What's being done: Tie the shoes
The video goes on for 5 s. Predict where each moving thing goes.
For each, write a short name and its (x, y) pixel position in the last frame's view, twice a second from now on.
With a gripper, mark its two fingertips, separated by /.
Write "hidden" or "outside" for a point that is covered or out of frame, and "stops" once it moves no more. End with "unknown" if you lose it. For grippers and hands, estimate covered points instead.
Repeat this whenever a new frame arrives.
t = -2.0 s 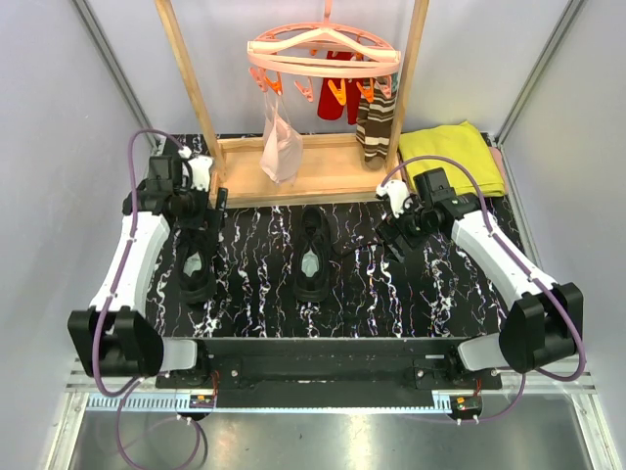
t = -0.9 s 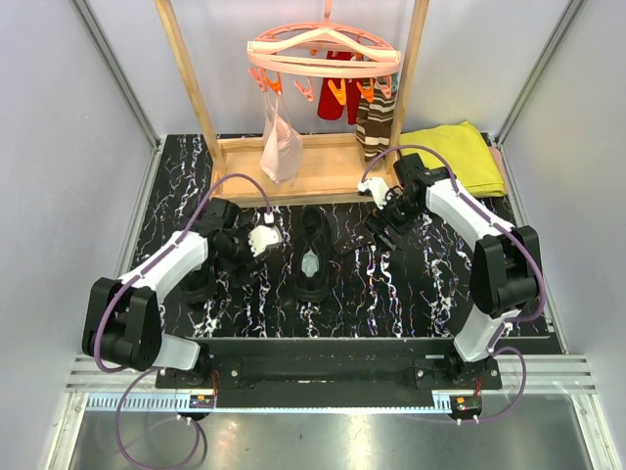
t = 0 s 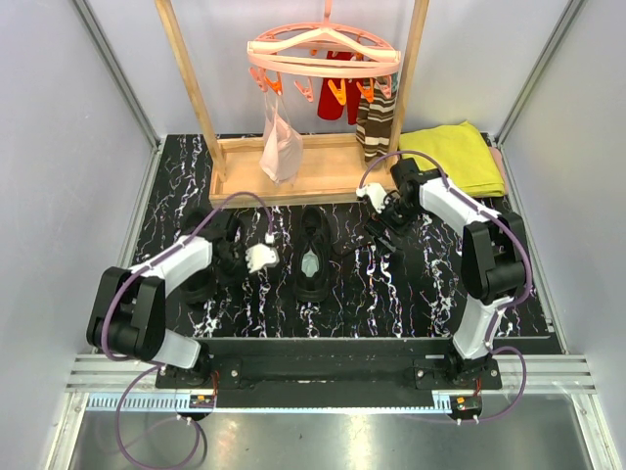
black shoelace: (311, 251) (309, 246) (309, 247) (309, 245) (307, 228) (291, 237) (286, 246) stops
robot's left gripper: (237, 283)/(237, 283) (258, 230)/(258, 230) (259, 237)/(259, 237) (258, 239)/(258, 239) (252, 243)/(252, 243) (247, 263)/(247, 263) (245, 280)/(245, 280) (253, 233)/(253, 233) (255, 224)/(255, 224) (255, 231)/(255, 231) (256, 234)/(256, 234)
robot's right gripper: (381, 254)/(394, 235) (381, 249)/(391, 231) (378, 248)/(383, 234) (385, 247)/(385, 247) (333, 187)/(333, 187) (273, 230)/(273, 230) (261, 253)/(263, 242) (314, 205)/(320, 195) (321, 232)/(325, 222) (273, 260)/(274, 251) (266, 274)/(267, 265)

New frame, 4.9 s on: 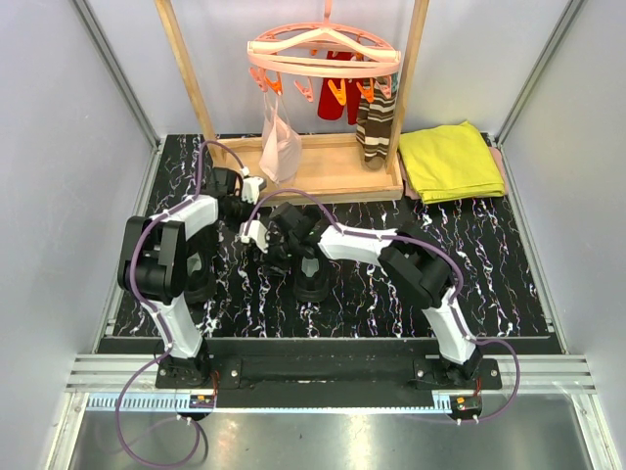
black shoelace: (286, 243) (286, 243) (286, 243) (294, 244) (301, 245) (307, 242) (311, 241) stops
robot's left gripper: (256, 234)/(256, 234) (257, 235)/(257, 235) (260, 232)/(260, 232) (260, 244)/(260, 244) (260, 258)/(261, 258) (266, 223)/(272, 228) (283, 212)/(289, 218) (295, 227)/(300, 232) (301, 229)/(305, 234) stops
robot's right gripper: (265, 273)/(267, 264) (267, 272)/(267, 270) (271, 268)/(271, 268) (293, 235)/(293, 235) (323, 249)/(323, 249) (330, 244)/(330, 244) stops

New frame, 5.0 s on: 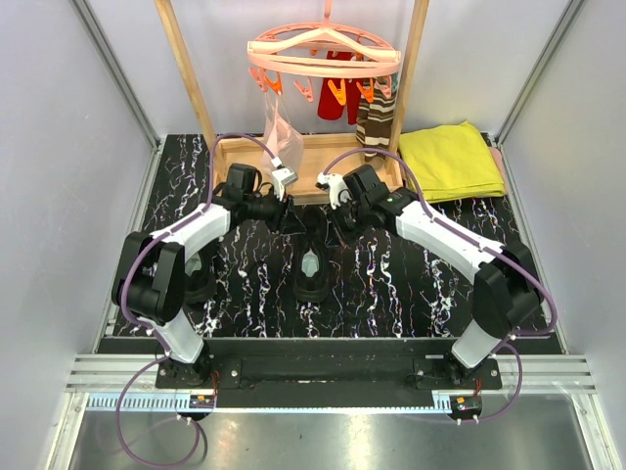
robot's left gripper: (302, 225)/(306, 229) (299, 225)/(304, 230) (292, 219)/(300, 223) (292, 225)/(300, 226) (294, 231)/(300, 230) (292, 231)/(297, 229) (295, 235)/(298, 232) (295, 233)/(298, 230) (296, 236)/(297, 234) (296, 232)/(296, 231) (294, 237)/(295, 235)
robot's right gripper: (328, 244)/(328, 244) (325, 240)/(325, 240) (322, 240)/(322, 240) (320, 239)/(320, 239) stops

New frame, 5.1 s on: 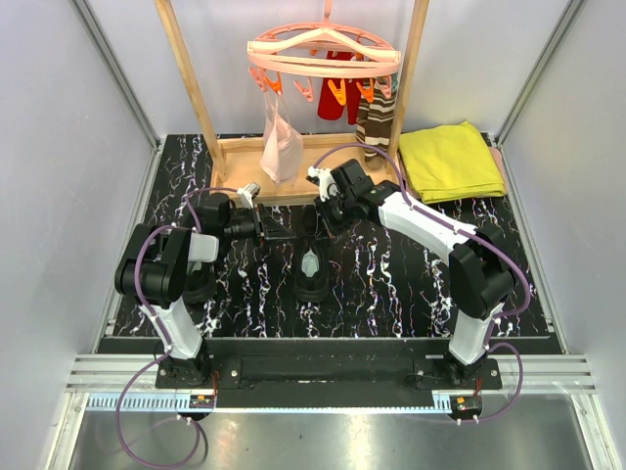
black shoelace: (310, 238) (309, 237) (303, 238) (293, 240) (290, 241) (290, 241) (290, 232) (291, 221) (303, 224) (299, 229) (298, 233)
robot's left gripper: (294, 235)/(295, 234) (295, 232)/(295, 232) (274, 222)/(274, 222) (267, 232)/(267, 232) (268, 230)/(268, 230) (268, 231)/(268, 231) (268, 229)/(268, 229) (262, 220)/(262, 220) (242, 208)/(242, 208) (199, 203)/(199, 203) (188, 210)/(188, 210)
robot's right gripper: (318, 237)/(318, 237) (316, 235)/(316, 235) (303, 237)/(314, 224) (266, 263)/(266, 254) (267, 274)/(269, 262) (267, 275)/(269, 267) (271, 268)/(271, 268) (294, 207)/(294, 207) (378, 210)/(378, 210) (393, 229)/(393, 229) (388, 232)/(388, 232)

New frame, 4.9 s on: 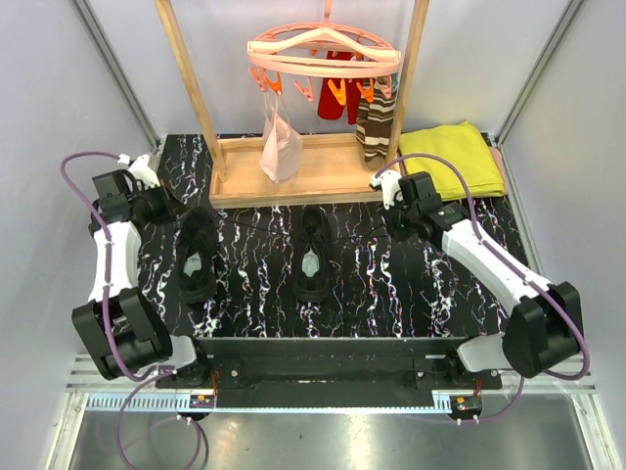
black shoelace: (297, 232) (300, 238) (302, 244) (305, 248) (307, 251) (307, 251) (311, 251) stops
robot's left gripper: (188, 208)/(188, 208) (178, 207)/(178, 207) (208, 236)/(209, 236) (218, 212)/(232, 230) (251, 247)/(255, 263) (249, 242)/(255, 259) (257, 252)/(259, 272) (276, 254)/(278, 272) (241, 240)/(241, 240) (244, 242)/(244, 242) (259, 248)/(265, 261)
robot's right gripper: (389, 231)/(389, 231) (392, 230)/(392, 230) (379, 245)/(385, 240) (367, 246)/(377, 221) (357, 283)/(357, 258) (347, 279)/(346, 271) (353, 264)/(353, 264) (355, 256)/(355, 256) (365, 244)/(365, 244) (371, 245)/(371, 245) (363, 248)/(363, 248)

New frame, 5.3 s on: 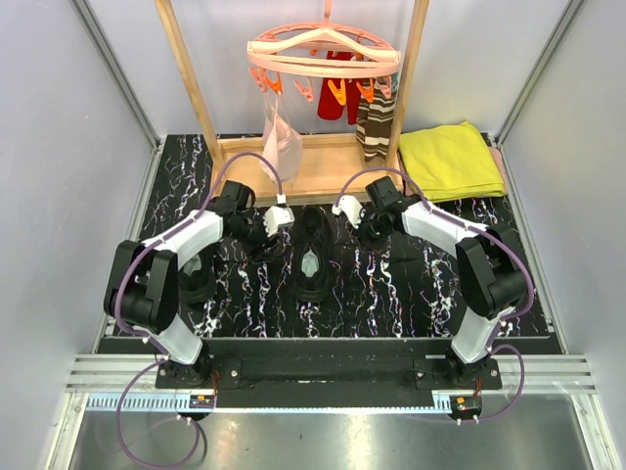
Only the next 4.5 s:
black shoelace: (314, 250) (315, 249) (316, 248) (317, 246) (317, 245) (317, 245) (312, 229) (303, 225) (297, 231) (298, 235)
robot's left gripper: (269, 243)/(274, 259) (284, 248)/(286, 260) (285, 245)/(285, 245) (292, 231)/(292, 231) (297, 227)/(297, 227) (298, 228)/(298, 228) (299, 239)/(299, 239) stops
robot's right gripper: (362, 249)/(362, 249) (362, 249)/(362, 249) (363, 248)/(363, 248) (363, 244)/(363, 244) (381, 259)/(389, 246) (388, 256)/(388, 255) (360, 203)/(360, 203) (295, 193)/(295, 193) (292, 211)/(299, 203) (307, 222)/(312, 214)

